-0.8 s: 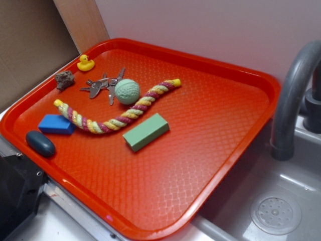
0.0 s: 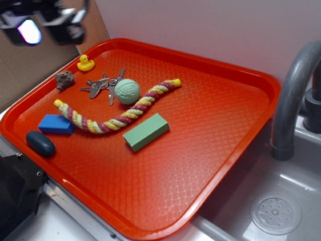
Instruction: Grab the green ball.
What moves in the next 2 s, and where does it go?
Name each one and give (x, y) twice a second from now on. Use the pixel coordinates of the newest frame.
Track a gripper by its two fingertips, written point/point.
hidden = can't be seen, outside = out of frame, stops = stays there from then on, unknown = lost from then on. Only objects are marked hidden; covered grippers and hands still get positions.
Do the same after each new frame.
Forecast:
green ball: (127, 91) (127, 91) (129, 92) (131, 95) (132, 98)
robot's right gripper: (37, 42)/(71, 40) (79, 62)/(113, 47) (95, 82)/(128, 70) (112, 96)/(137, 87) (119, 100)/(138, 95)

